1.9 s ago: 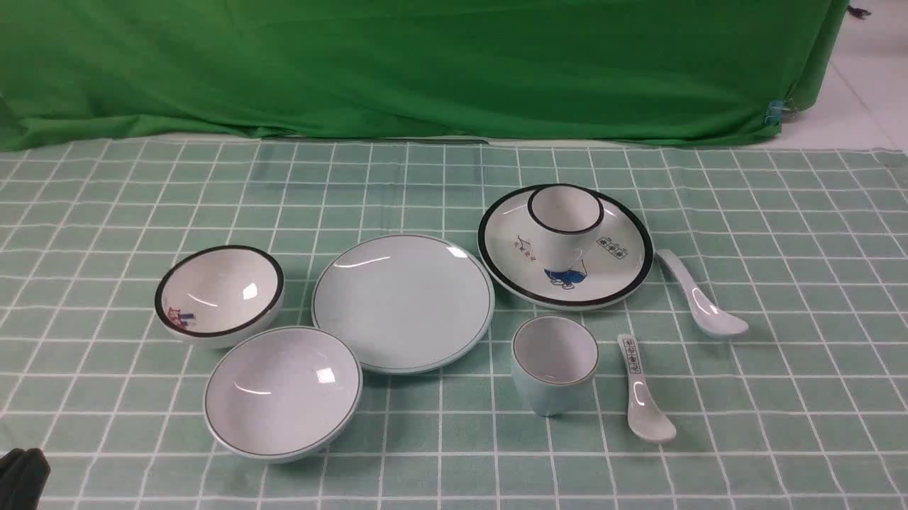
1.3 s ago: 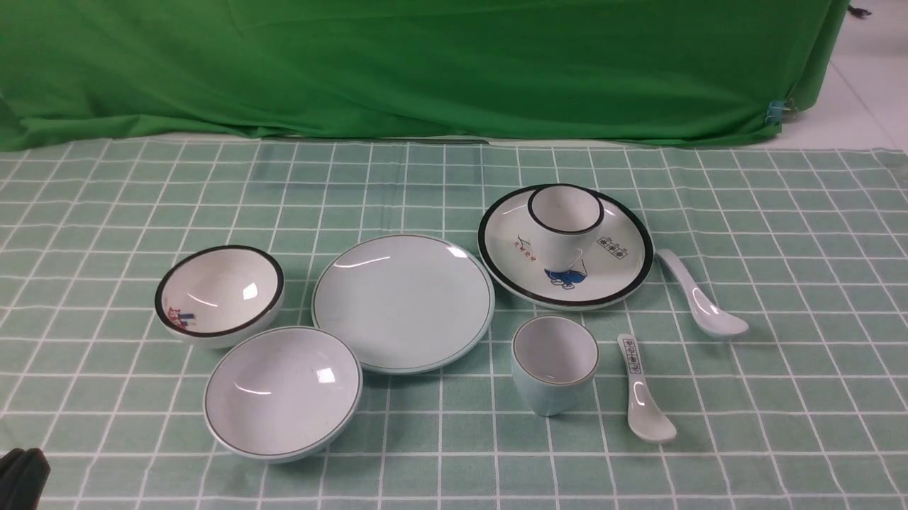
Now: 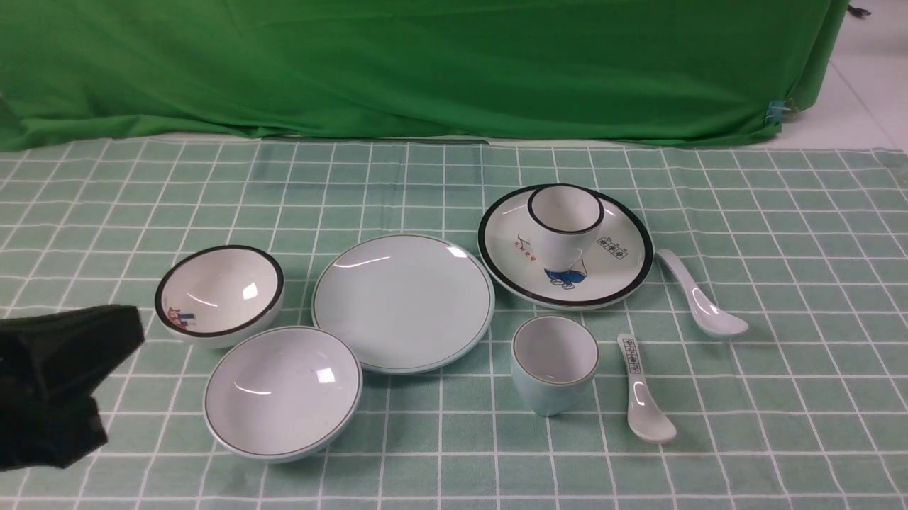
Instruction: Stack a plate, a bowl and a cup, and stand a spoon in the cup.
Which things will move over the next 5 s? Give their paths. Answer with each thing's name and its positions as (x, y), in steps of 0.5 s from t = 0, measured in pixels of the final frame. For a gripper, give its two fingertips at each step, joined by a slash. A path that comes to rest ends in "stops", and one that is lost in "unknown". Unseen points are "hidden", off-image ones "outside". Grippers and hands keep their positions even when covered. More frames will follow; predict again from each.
pale blue bowl: (282, 392) (282, 392) (282, 392) (282, 392) (282, 392) (281, 401) (329, 321) (389, 287) (404, 289) stops
robot's left gripper: (123, 329)/(125, 329) (226, 352)/(228, 353) (323, 433)/(325, 435) (299, 425)/(320, 447) (296, 431)/(325, 462) (318, 442)/(323, 447) (384, 348)/(386, 350) (421, 317)/(423, 319) (434, 320)/(442, 333) (426, 254)/(467, 293) (286, 255)/(287, 256)
robot's right gripper: outside outside outside outside outside outside outside outside outside (881, 331)/outside (618, 320)/(639, 300)

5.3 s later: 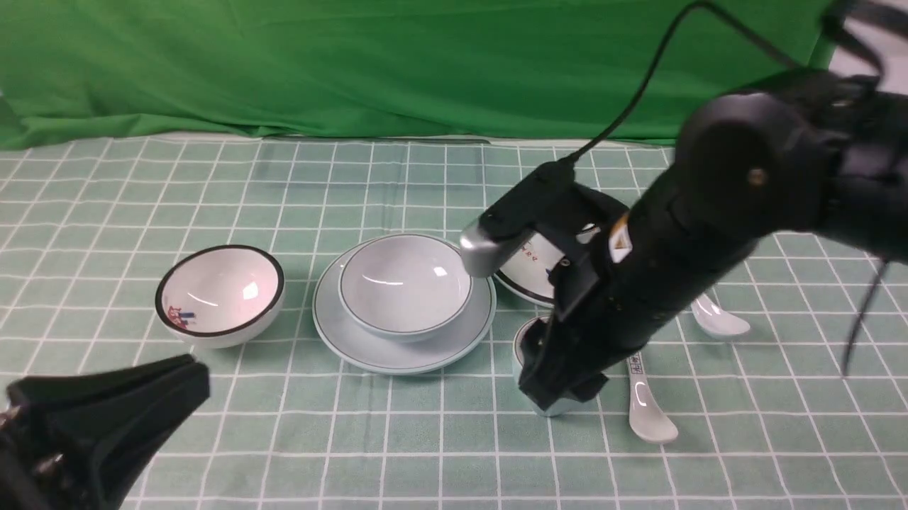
pale blue cup: (555, 364) (555, 364) (566, 357) (475, 273) (430, 266) (408, 275) (402, 276) stops
robot's left gripper: (196, 375)/(196, 375) (157, 383)/(159, 384) (157, 382)/(158, 383) (157, 382)/(158, 383) (157, 382)/(158, 383) (156, 381)/(158, 382) (156, 381)/(158, 382) (157, 382)/(158, 383) (159, 387)/(161, 389) stops
robot's right gripper: (518, 368)/(550, 328) (504, 378)/(531, 338) (520, 377)/(524, 370) (411, 250)/(416, 244) (386, 283)/(391, 277) (370, 292)/(395, 264) (409, 196)/(442, 161) (723, 226)/(753, 211) (675, 253)/(709, 247) (656, 268)/(687, 255) (656, 269)/(685, 260)

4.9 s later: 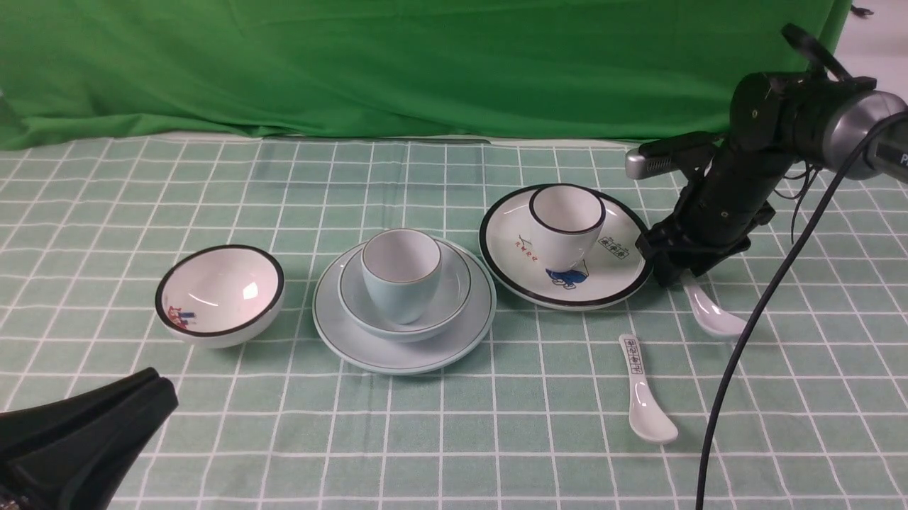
plain white spoon: (704, 297) (704, 297) (715, 276) (438, 183) (384, 184) (393, 224) (392, 234) stops
robot's right gripper: (655, 269)/(686, 258) (659, 278)/(682, 271) (674, 236)/(688, 231) (417, 130)/(437, 121) (357, 137)/(373, 129) (369, 178)/(387, 170) (367, 165)/(398, 152) (542, 239)/(558, 229) (636, 275)/(648, 266) outside outside

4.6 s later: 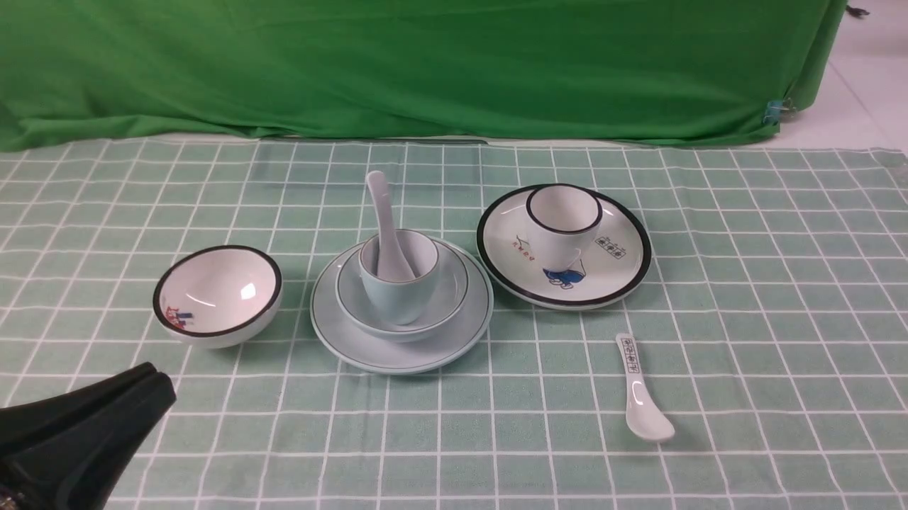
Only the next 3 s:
robot's left gripper: (158, 385)/(160, 386) (158, 385)/(160, 386) (158, 385)/(160, 386) (117, 365)/(119, 367) (40, 466)/(43, 466) stops

